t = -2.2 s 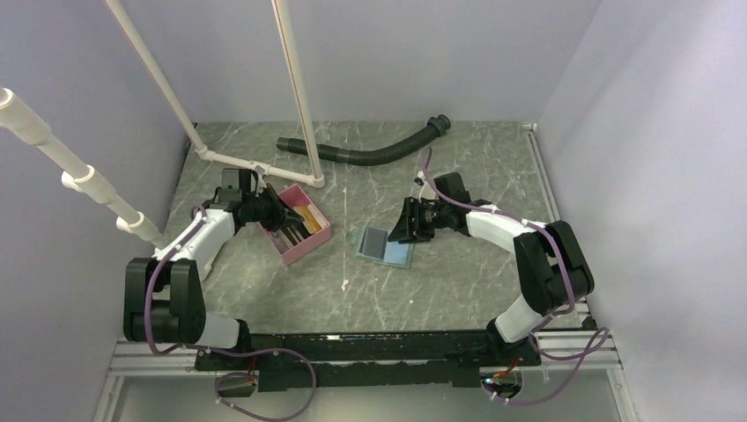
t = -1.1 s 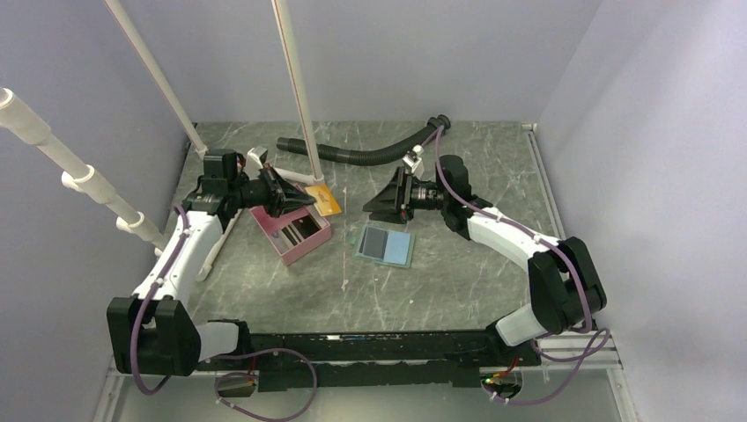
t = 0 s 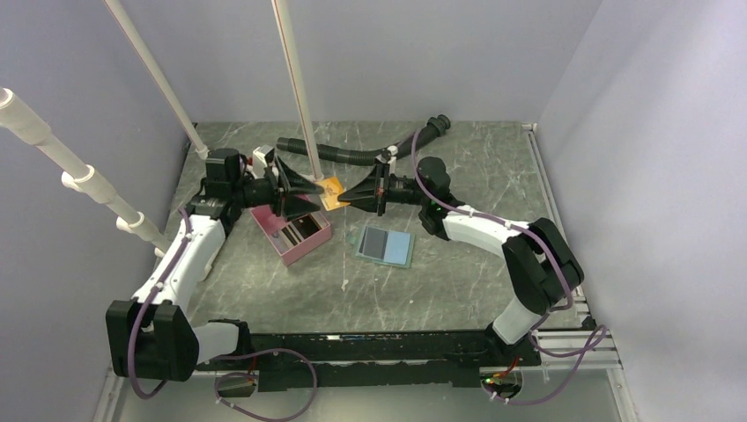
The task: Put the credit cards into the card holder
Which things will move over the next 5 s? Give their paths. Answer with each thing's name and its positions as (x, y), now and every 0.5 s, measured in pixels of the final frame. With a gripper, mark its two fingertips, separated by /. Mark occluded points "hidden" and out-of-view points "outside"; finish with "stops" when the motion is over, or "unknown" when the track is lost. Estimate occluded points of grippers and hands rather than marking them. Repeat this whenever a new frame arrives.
orange credit card: (331, 194) (358, 202) (382, 213) (396, 235) (399, 251) (399, 253) (399, 251) stops
robot's left gripper: (319, 206)/(322, 189) (300, 202)/(316, 183) (326, 216)/(343, 200) (370, 240)/(374, 238) stops
robot's right gripper: (338, 198)/(338, 198) (360, 218)/(360, 218) (391, 212)/(391, 213) (402, 243)/(402, 243) (403, 260)/(404, 260) (405, 255)/(405, 255) stops

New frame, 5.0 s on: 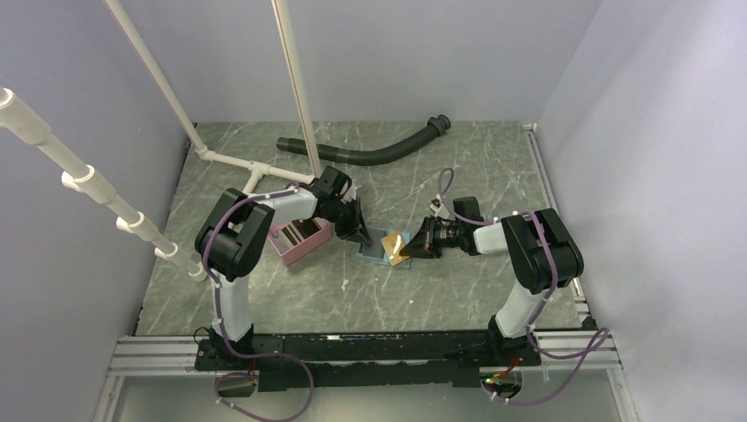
orange credit card: (394, 248) (391, 241) (385, 239) (385, 239) (383, 240) (378, 242) stops
robot's left gripper: (371, 242)/(371, 242) (371, 242)/(371, 242) (372, 242)/(372, 242) (361, 238)/(364, 237) (358, 242)/(358, 242) (353, 243)/(364, 241) (293, 209)/(308, 199) (305, 219)/(312, 211) (310, 220)/(314, 214) (313, 217)/(315, 213) (313, 212)/(313, 211)
robot's right gripper: (400, 253)/(400, 253) (396, 246)/(396, 246) (389, 243)/(389, 243) (389, 236)/(398, 239) (381, 241)/(386, 242) (381, 243)/(391, 243) (388, 243)/(400, 242) stops

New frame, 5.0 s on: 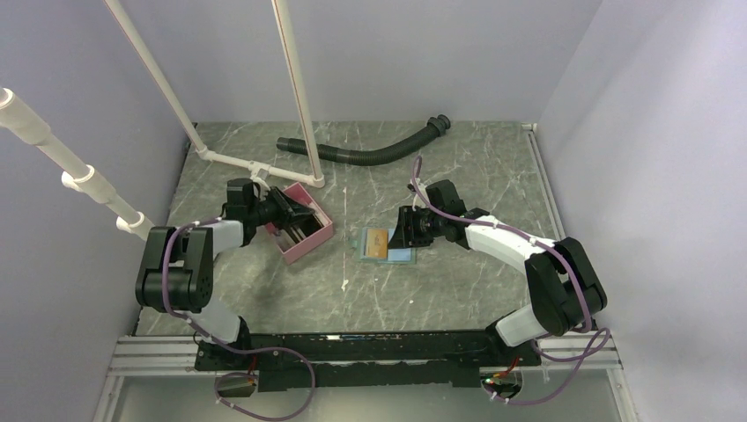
orange credit card: hidden (313, 215) (325, 223) (349, 232) (374, 242) (378, 244) (378, 244) (380, 243) (381, 243) (383, 242) (388, 243)
robot's left gripper: (313, 212)/(314, 211) (308, 211)/(308, 211) (314, 213)/(314, 213) (369, 234)/(369, 234) (375, 236)/(375, 236) (375, 240)/(375, 240) (373, 238)/(373, 238) (374, 238)/(374, 238) (376, 238)/(376, 238) (381, 238)/(381, 238) (383, 239)/(383, 239)
robot's right gripper: (389, 246)/(399, 245) (389, 246)/(399, 245) (390, 249)/(400, 248) (405, 250)/(405, 250) stops

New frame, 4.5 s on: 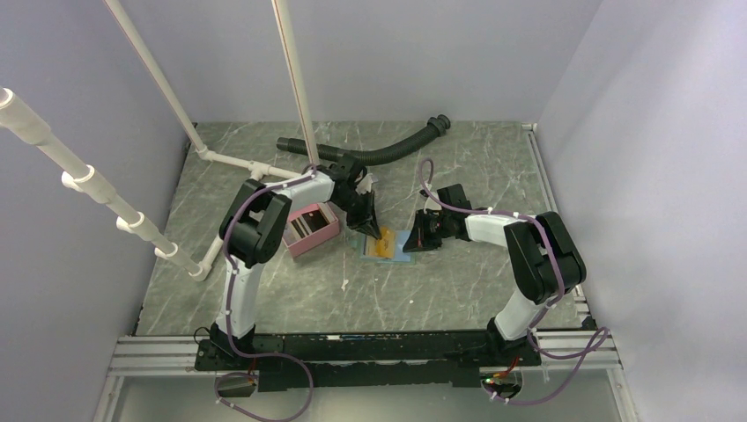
orange credit card: (376, 242) (376, 242) (378, 242) (381, 242) (388, 244) (390, 244) (392, 242) (395, 240) hidden hidden hidden
orange credit card: (383, 242) (388, 243) (396, 245) (403, 246) (409, 250) (412, 250) (413, 250) (413, 251) hidden hidden hidden
green card holder with blue sleeves: (388, 245) (388, 245) (389, 245) (392, 245) (398, 247) (400, 247) (402, 246) (405, 245) (409, 250) (406, 250) (394, 251)
robot's left gripper: (380, 238)/(380, 238) (383, 239)/(383, 239) (391, 240)/(391, 240) (397, 242)/(397, 242) (403, 245)/(413, 243) (369, 225)/(389, 226) (361, 238)/(370, 239) (380, 228)/(380, 228) (406, 236)/(406, 236) (399, 239)/(399, 239) (378, 251)/(378, 251)
robot's right gripper: (404, 250)/(404, 250) (405, 251)/(406, 251) (412, 249)/(414, 250) (413, 250)/(414, 250) (426, 247)/(428, 248) (410, 244)/(415, 245) (411, 248)/(414, 249) (424, 240)/(433, 243) (432, 244)/(443, 253) (426, 240)/(435, 250) (406, 238)/(415, 246)

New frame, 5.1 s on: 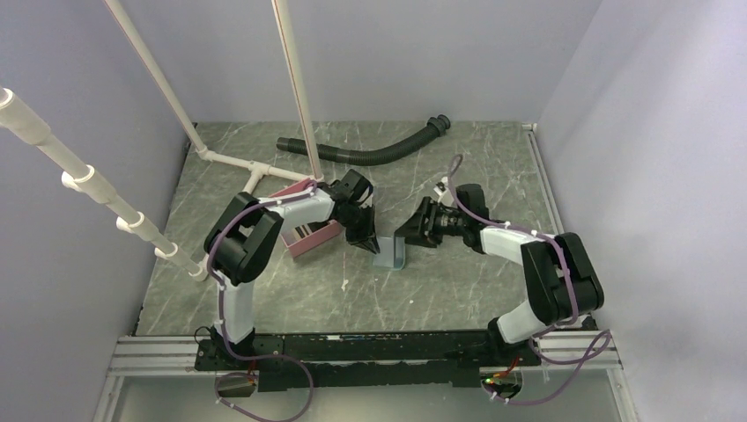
robot's right gripper: (395, 233)/(403, 240) (382, 243)/(390, 249) (381, 250)/(383, 251) (382, 250)/(383, 251) (382, 250)/(383, 251) (380, 248)/(383, 250) (379, 248)/(380, 250) stops

